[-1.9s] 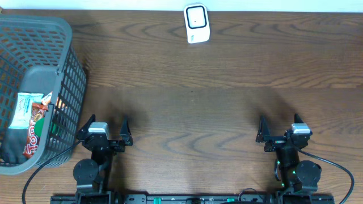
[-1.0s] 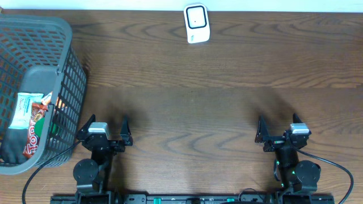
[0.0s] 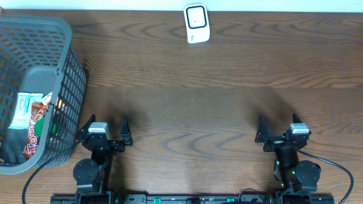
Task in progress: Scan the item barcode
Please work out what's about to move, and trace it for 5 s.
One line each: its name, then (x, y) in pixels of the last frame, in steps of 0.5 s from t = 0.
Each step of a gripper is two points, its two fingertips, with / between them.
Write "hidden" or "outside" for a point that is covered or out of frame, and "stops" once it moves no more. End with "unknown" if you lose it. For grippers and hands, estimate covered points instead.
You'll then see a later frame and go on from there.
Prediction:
robot's left gripper: (96, 115)/(126, 116) (96, 115)/(126, 116) (96, 115)/(126, 116) (96, 115)/(126, 116) (96, 115)/(126, 116) (96, 115)/(126, 116) (96, 116)/(126, 117) (95, 113)/(125, 113) (122, 96)/(147, 104) (120, 92)/(145, 97) (102, 71)/(132, 72)

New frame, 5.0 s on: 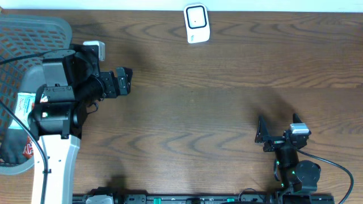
green-lidded jar: hidden hidden hidden hidden (45, 127) (45, 127) (45, 127) (45, 127) (44, 126) (39, 120) (43, 84)
robot's left gripper: (101, 71)/(131, 72) (95, 72)/(125, 72) (71, 59)/(105, 55) (9, 47)/(40, 28) (18, 100)/(33, 71) (17, 123)/(35, 94) (20, 134)/(38, 107) (29, 136)/(47, 112) (45, 145)/(60, 127) (44, 141)/(56, 126) (1, 77)/(11, 55)

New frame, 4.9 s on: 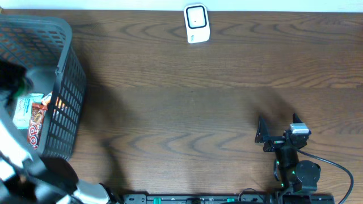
green-lidded jar: (20, 87) (104, 76) (177, 76) (185, 93) stops
robot's left gripper: (10, 95)/(20, 75) (75, 42)/(91, 26) (169, 80)/(187, 74) (176, 103)/(188, 92) (170, 98)/(189, 83) (19, 70)/(38, 34) (22, 108)/(40, 83) (42, 112)/(62, 92) (53, 115)/(71, 96) (50, 116)/(62, 105) (21, 61)/(34, 44)

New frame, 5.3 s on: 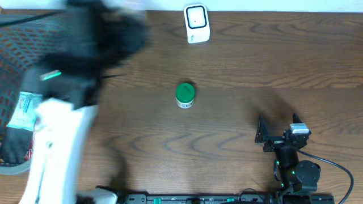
light teal wipes packet: (26, 111) (26, 111) (26, 111) (26, 111) (26, 111) (26, 111) (26, 111) (26, 111) (26, 111) (25, 114) (19, 127)
robot's left gripper: (140, 38)/(158, 30) (213, 98)/(227, 91) (213, 103)/(226, 96) (207, 95)/(220, 90) (207, 97)/(229, 94) (26, 34)/(59, 7) (10, 109)/(29, 82) (19, 112)/(34, 88) (26, 110)/(42, 90) (27, 109)/(45, 91) (18, 121)/(37, 108)

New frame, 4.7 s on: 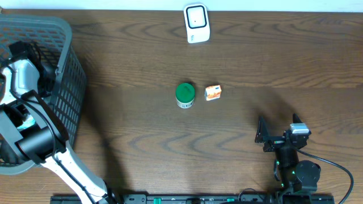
light teal wipes packet: (24, 116) (16, 135) (15, 141) (13, 146) (11, 154) (10, 157) (10, 142) hidden hidden (150, 87) (149, 93)
red candy bar: hidden hidden hidden (49, 138) (45, 143) (42, 146) (41, 147) (41, 147) hidden (41, 147) (41, 147)
grey plastic basket: (39, 93) (39, 93) (39, 93) (39, 93) (35, 100) (33, 105) stops
robot's left gripper: (25, 112)/(45, 95) (18, 127)/(31, 118) (14, 136)/(32, 125) (13, 144)/(37, 130) (22, 150)/(32, 143) (26, 152)/(27, 151) (11, 131)/(12, 130) (16, 91)/(17, 90) (77, 49)/(78, 48) (147, 70)/(148, 70) (151, 90)/(152, 90)

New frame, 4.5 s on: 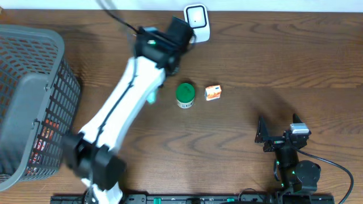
light teal wipes packet: (150, 87) (149, 93) (148, 100) (146, 107) stops
robot's left gripper: (147, 70)/(148, 70) (151, 90)/(152, 90) (97, 58)/(129, 47) outside/(18, 68) (15, 116)/(34, 92) (34, 128)/(53, 109) (35, 137)/(55, 120) (34, 141)/(51, 128) (45, 143)/(46, 143) (15, 101)/(16, 99) (40, 39)/(41, 38)

